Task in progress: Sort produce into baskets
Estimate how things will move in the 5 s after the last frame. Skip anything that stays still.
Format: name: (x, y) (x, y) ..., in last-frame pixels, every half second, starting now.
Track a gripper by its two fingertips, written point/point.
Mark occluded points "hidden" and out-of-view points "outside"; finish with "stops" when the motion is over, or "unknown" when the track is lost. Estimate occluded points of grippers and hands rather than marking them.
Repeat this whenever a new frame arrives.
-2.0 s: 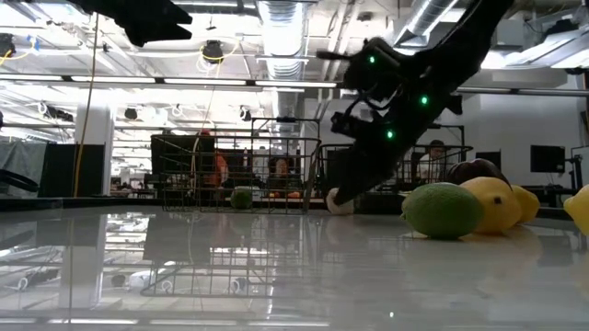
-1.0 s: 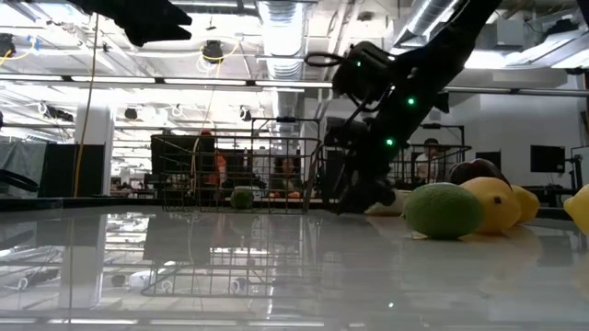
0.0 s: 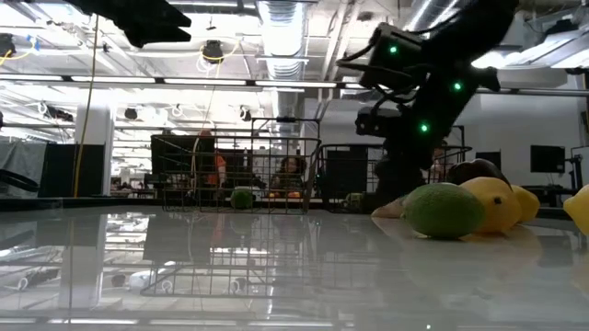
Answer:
white garlic-like vegetable: (397, 206) (401, 206) (406, 205) (410, 205) (398, 204) (384, 203) (374, 203) (372, 204) (371, 204) (366, 204) (356, 204)
dark purple fruit: (478, 188) (478, 188) (478, 188) (478, 188) (478, 188) (479, 189) (483, 190) (489, 191) (496, 192) stops
robot's right gripper: (372, 206)/(380, 191) (382, 210)/(392, 198) (412, 161)/(425, 156) (408, 191)/(429, 192) (403, 210)/(425, 209) (394, 211)/(400, 209) (382, 200)/(383, 200) (358, 196)/(376, 185) (361, 196)/(382, 183) (358, 212)/(373, 204) (347, 196)/(363, 191)

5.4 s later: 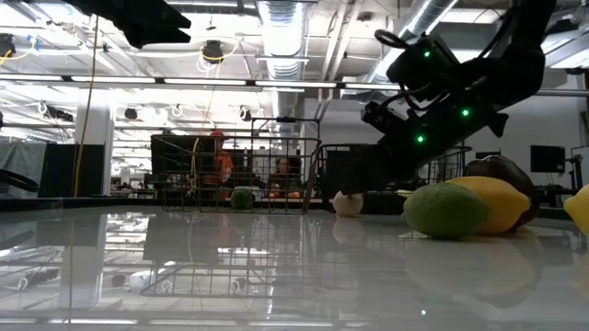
white garlic-like vegetable: (348, 203) (348, 203) (313, 201) (313, 202) (314, 201) (302, 200) (301, 191) (297, 140) (335, 80) (357, 114) (392, 186)
robot's right gripper: (342, 191)/(358, 185) (329, 185)/(344, 180) (327, 210)/(341, 200) (314, 196)/(329, 186) (302, 205)/(317, 196) (296, 204)/(311, 196) (300, 200)/(306, 197) (287, 108)/(294, 108) (330, 74)/(337, 71) (351, 112)/(359, 107) (364, 114)/(375, 114)

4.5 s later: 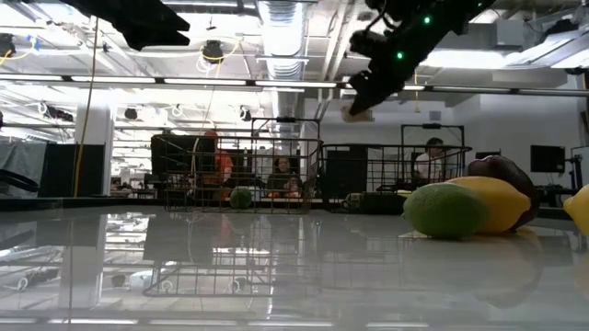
white garlic-like vegetable: (357, 114) (392, 186) (412, 188) stops
yellow lemon: hidden hidden hidden hidden (533, 200) (444, 147) (301, 110) (272, 182) (265, 197) stops
dark purple fruit: (500, 192) (500, 192) (500, 192) (500, 192) (500, 192) (500, 192) (500, 192) (500, 192) (500, 192) (500, 193) (467, 176)
robot's right gripper: (351, 112)/(359, 107) (364, 114)/(375, 114) (510, 126)/(506, 128) (500, 180)/(500, 176) (510, 212)/(513, 209) (430, 153)/(435, 153) (272, 82)/(283, 87) (304, 87)/(312, 98) (457, 118)/(451, 130) (490, 176)/(480, 176) (487, 184)/(479, 182)

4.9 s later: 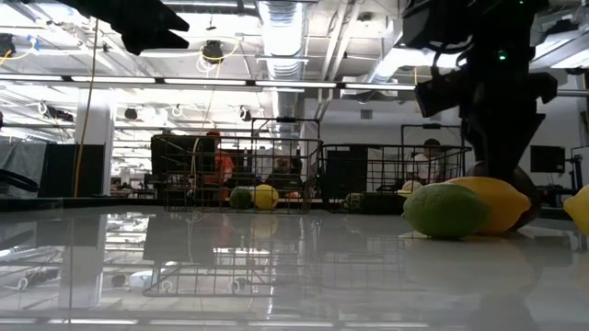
dark purple fruit: (502, 194) (328, 105) (283, 117) (270, 171) (265, 193) stops
orange-yellow lemon: (484, 205) (484, 205) (484, 205) (484, 205) (480, 204) (407, 177) (303, 175) (189, 196) (146, 197) (123, 195) (112, 195)
robot's left gripper: (188, 45)/(188, 31) (190, 38)/(191, 23) (189, 39)/(191, 25) (190, 38)/(192, 26) (189, 41)/(191, 28) (188, 44)/(190, 31) (188, 44)/(190, 31) (194, 76)/(189, 64) (163, 136)/(146, 136) (162, 177)/(145, 193) (149, 167)/(144, 173)
robot's right gripper: (494, 192)/(486, 190) (321, 95)/(331, 99) (288, 91)/(303, 102) (392, 131)/(393, 142) (475, 172)/(459, 183) (437, 193)/(432, 194) (293, 77)/(298, 80) (322, 104)/(327, 110) (334, 113)/(336, 116) (338, 125)/(339, 131) (339, 112)/(338, 120)

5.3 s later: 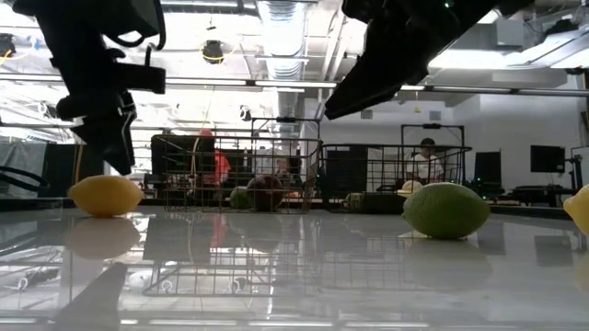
orange-yellow lemon: (106, 196) (46, 196) (29, 193) (22, 194) (21, 194) (21, 194) (57, 170) (147, 110) (210, 97) (230, 173) (234, 196)
green lime: (445, 211) (445, 211) (445, 211) (445, 211) (445, 211) (445, 211) (445, 211) (445, 211) (445, 211) (445, 211) (418, 187)
robot's left gripper: (134, 162)/(129, 171) (106, 197)/(99, 207) (89, 204)/(84, 209) (115, 184)/(115, 185) (53, 153)/(40, 154) (42, 169)/(5, 187) (13, 195)/outside (113, 147)/(103, 151) (214, 105)/(221, 107) (214, 117)/(226, 120) (218, 91)/(229, 91)
robot's right gripper: (326, 109)/(326, 116) (319, 116)/(320, 123) (318, 115)/(318, 121) (318, 115)/(318, 121) (318, 115)/(318, 121) (317, 113)/(317, 119) (318, 112)/(317, 118) (343, 123)/(340, 126) (425, 145)/(406, 156) (445, 175)/(419, 178) (444, 229)/(422, 218)

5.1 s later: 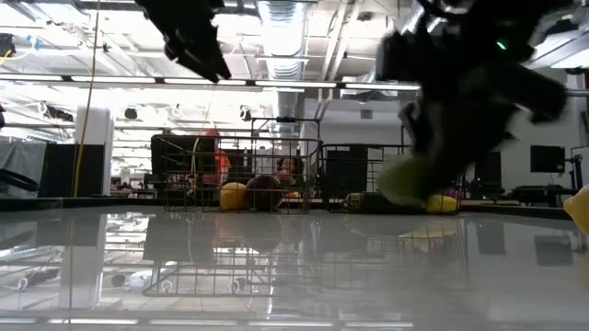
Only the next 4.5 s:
green lime: (411, 181) (295, 73) (296, 153) (296, 200) stops
yellow lemon: (587, 211) (587, 211) (587, 211) (587, 211) (587, 211) (587, 211) (541, 186) (349, 126) (298, 163) (294, 192)
robot's left gripper: (217, 82)/(227, 79) (213, 72)/(222, 59) (210, 68)/(217, 53) (209, 70)/(214, 54) (210, 70)/(212, 55) (208, 72)/(210, 59) (206, 72)/(208, 59) (199, 49)/(198, 28) (196, 44)/(194, 22) (193, 49)/(191, 27)
robot's right gripper: (419, 202)/(405, 195) (286, 81)/(295, 84) (294, 109)/(302, 114) (444, 97)/(431, 111) outside/(562, 157) outside outside/(584, 220) (300, 127)/(310, 127) (282, 117)/(294, 123) (468, 120)/(467, 135)

